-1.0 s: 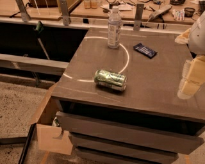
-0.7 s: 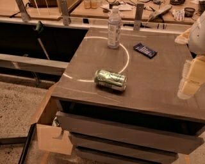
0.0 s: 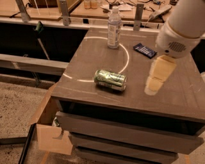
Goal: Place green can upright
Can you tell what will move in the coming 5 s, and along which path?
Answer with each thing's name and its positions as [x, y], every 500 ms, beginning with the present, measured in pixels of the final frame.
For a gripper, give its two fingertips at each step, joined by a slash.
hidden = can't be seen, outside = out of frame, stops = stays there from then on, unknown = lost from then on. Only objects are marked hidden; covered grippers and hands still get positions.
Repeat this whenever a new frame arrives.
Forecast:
green can: [111, 80] [111, 80] [111, 80] [111, 80] [111, 80] [111, 80] [111, 79] [121, 63] [134, 50] [131, 55] [127, 60]
robot gripper: [149, 93]/[159, 45] [132, 93]/[143, 49] [116, 94]/[129, 53] [108, 96]/[120, 57] [102, 96]/[113, 60] [102, 92]/[111, 67] [102, 87]/[108, 74] [113, 70]/[117, 56] [124, 55]/[128, 40] [123, 60]/[128, 45] [119, 65]/[125, 50]

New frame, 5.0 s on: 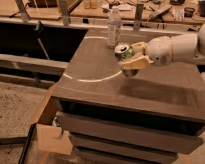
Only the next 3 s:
green can: [127, 60] [123, 65] [122, 67] [123, 69] [124, 71] [126, 71] [126, 71]
robot gripper: [119, 65]/[125, 50] [117, 69]/[122, 54] [116, 70]/[122, 56] [117, 72]/[123, 58] [119, 75]/[124, 60] [130, 84]/[135, 53] [149, 84]/[155, 46]

